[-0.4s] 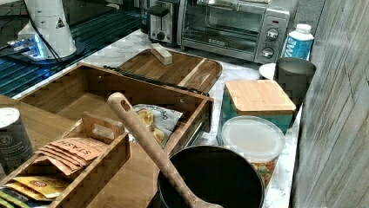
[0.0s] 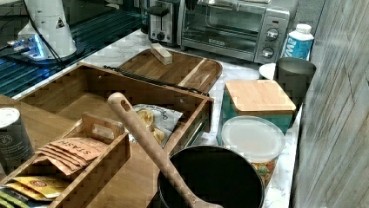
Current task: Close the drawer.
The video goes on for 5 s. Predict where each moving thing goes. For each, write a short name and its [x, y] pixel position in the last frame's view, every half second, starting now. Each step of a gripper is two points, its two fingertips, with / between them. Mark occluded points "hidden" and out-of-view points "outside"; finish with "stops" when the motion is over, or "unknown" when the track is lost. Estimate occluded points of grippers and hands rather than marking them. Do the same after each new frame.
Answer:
wooden drawer with black handle: [119, 113] [119, 113] [119, 113] [119, 113] [119, 113] [119, 113] [118, 114] [116, 115] [112, 119] [103, 125] [81, 142]
bag of banana chips: [152, 125] [152, 125] [152, 125] [152, 125] [152, 125] [151, 125] [150, 126] [149, 127] [145, 131] [141, 135] hidden
black robot gripper: outside outside [191, 42]/[193, 33] [187, 51]/[189, 43] [179, 67]/[181, 59] [172, 80]/[175, 73] [168, 84]/[171, 79] [164, 87]/[167, 84] [160, 91]/[163, 88] [152, 98]/[155, 94] [133, 111]/[137, 108]

